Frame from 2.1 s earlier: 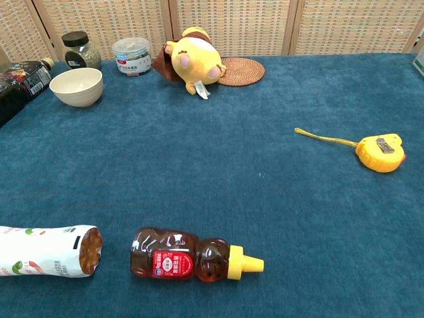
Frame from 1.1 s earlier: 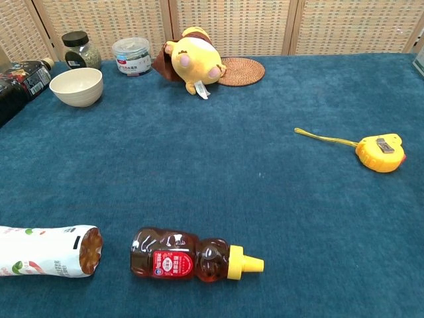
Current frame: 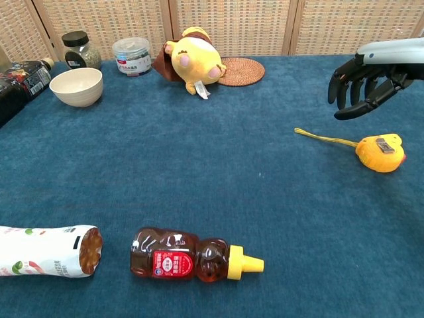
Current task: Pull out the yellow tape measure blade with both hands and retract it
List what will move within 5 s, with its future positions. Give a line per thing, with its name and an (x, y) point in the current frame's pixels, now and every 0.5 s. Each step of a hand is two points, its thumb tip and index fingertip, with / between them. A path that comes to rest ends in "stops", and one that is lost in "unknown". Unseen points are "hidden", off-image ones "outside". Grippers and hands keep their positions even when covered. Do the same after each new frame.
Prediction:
yellow tape measure: (380, 153) (380, 153) (380, 153) (384, 155) (398, 163) (404, 169) (402, 169) (402, 169) (402, 169) (405, 168) (414, 162)
right robot hand: (337, 116)/(331, 101) (327, 131)/(325, 118) (327, 142)/(327, 132) (329, 150)/(327, 139) (347, 168)/(342, 154) (364, 172)/(355, 152) (369, 157)/(358, 120) (368, 162)/(357, 107) (371, 169)/(360, 114) (398, 173)/(389, 118) (420, 171)/(413, 117)

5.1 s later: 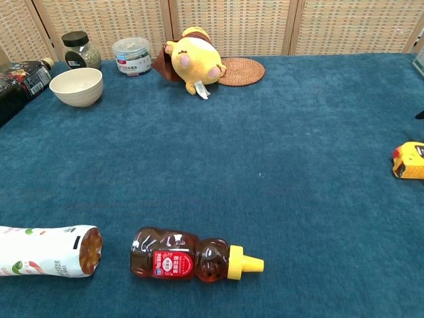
yellow tape measure: (415, 160) (415, 160) (414, 160) (413, 160) (416, 163) (415, 160) (400, 146) (372, 128) (348, 116) (320, 109) (295, 106)
left robot hand: outside outside outside outside outside outside outside outside (87, 90)/(90, 68) (182, 102)/(183, 81) (224, 106)/(220, 86)
right robot hand: (423, 170)/(417, 117) (415, 172)/(407, 136) (410, 173)/(408, 144) (407, 172)/(409, 144) (411, 174)/(412, 146) (409, 172)/(410, 144) (393, 157)/(394, 129) (364, 138)/(365, 109) (338, 125)/(344, 96) (310, 116)/(320, 87) (285, 114)/(297, 85)

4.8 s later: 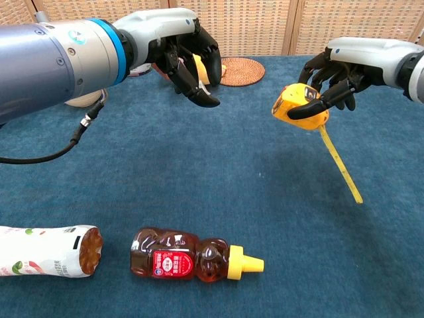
yellow tape measure: (301, 107) (287, 106) (284, 104) (283, 102) (282, 101) (282, 99) (283, 97) (288, 95) (292, 96) (302, 98) (315, 100)
left robot hand: (217, 103)/(215, 83) (235, 111)/(229, 90) (255, 111)/(244, 92) (263, 109)/(253, 90) (264, 105)/(255, 89) (264, 102)/(255, 88) (261, 97)/(252, 86) (257, 92)/(251, 83) (255, 89)/(248, 82) (242, 90)/(236, 84) (220, 90)/(213, 85)
right robot hand: (290, 114)/(301, 85) (277, 114)/(290, 84) (273, 112)/(286, 82) (271, 109)/(284, 79) (270, 109)/(283, 78) (270, 106)/(284, 76) (275, 104)/(288, 74) (281, 102)/(294, 73) (286, 102)/(298, 73) (295, 104)/(306, 76) (310, 108)/(317, 80)

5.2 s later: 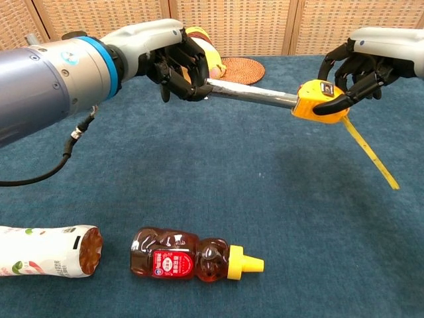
yellow tape measure: (321, 101) (335, 105) (344, 104) (346, 104) (344, 105) (330, 104) (321, 103) (325, 105) (338, 115) (351, 139) (355, 155)
left robot hand: (210, 89)/(203, 84) (160, 86)/(154, 80) (108, 86)/(103, 80) (99, 87)/(94, 81) (117, 87)/(111, 81) (182, 92)/(177, 85) (225, 100)/(220, 91) (215, 98)/(215, 83) (151, 86)/(156, 69) outside outside
right robot hand: (316, 110)/(322, 81) (331, 115)/(335, 85) (341, 114)/(345, 84) (343, 114)/(347, 84) (341, 115)/(344, 85) (326, 113)/(332, 84) (318, 112)/(324, 83) (323, 113)/(328, 85) (337, 124)/(340, 95) (350, 148)/(352, 120) (355, 161)/(352, 129)

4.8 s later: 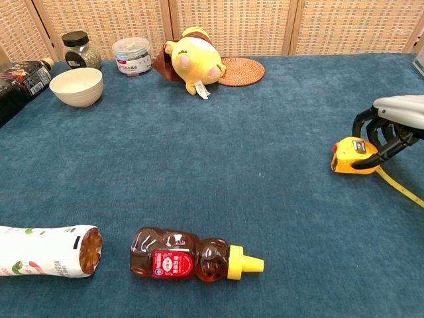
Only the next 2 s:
right robot hand: (354, 165)/(356, 138) (355, 154)/(344, 115) (370, 121)/(378, 105) outside outside

